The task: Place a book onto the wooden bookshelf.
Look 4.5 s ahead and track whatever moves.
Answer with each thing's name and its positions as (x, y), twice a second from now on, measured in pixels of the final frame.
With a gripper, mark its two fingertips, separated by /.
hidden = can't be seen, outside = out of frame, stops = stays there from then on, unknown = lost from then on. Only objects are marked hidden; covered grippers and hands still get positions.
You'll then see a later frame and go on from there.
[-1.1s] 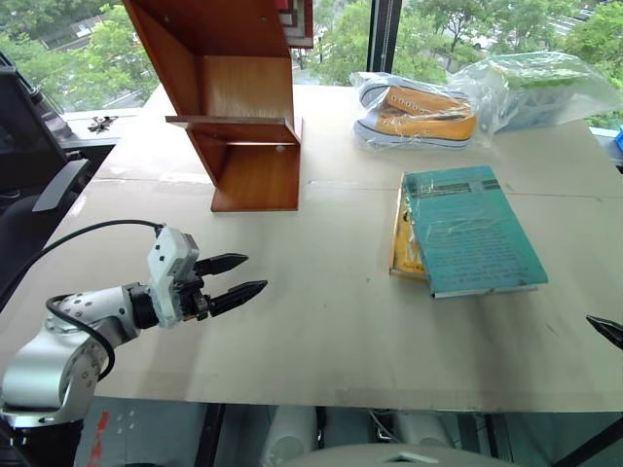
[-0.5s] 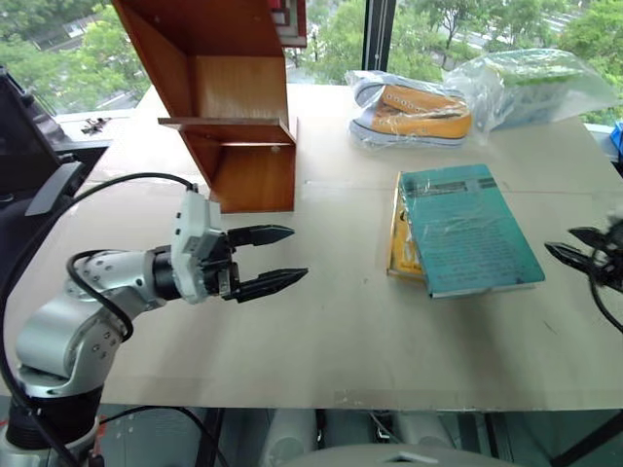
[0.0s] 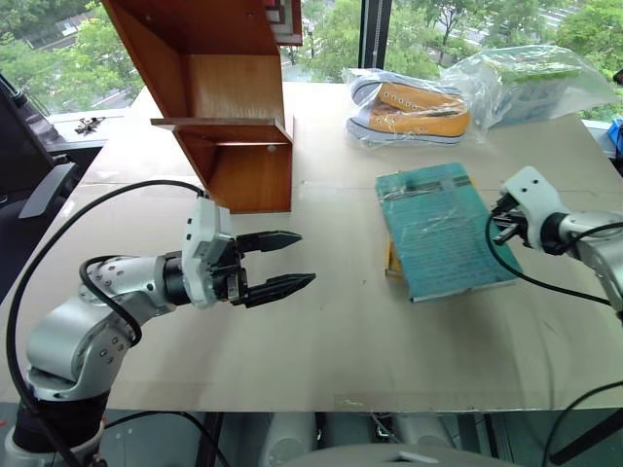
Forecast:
teal book: (443, 232) (439, 238) (433, 238) (438, 238) (424, 232) (354, 140) (293, 48) (261, 84) (267, 109) (269, 110)
left gripper: (302, 236)/(316, 275) (298, 243)/(317, 272) (366, 235)/(357, 246) (397, 226)/(385, 245) (392, 229)/(385, 237) (327, 143)/(321, 153) (282, 45)/(277, 62) (260, 64)/(261, 86) (262, 87)/(273, 114) (268, 89)/(287, 121)
right gripper: (490, 215)/(491, 230) (508, 234)/(515, 240) (550, 269)/(522, 318) (528, 272)/(495, 326) (533, 272)/(499, 323) (539, 230)/(504, 276) (532, 182)/(500, 227) (515, 171)/(482, 218) (524, 152)/(488, 204) (524, 143)/(489, 197)

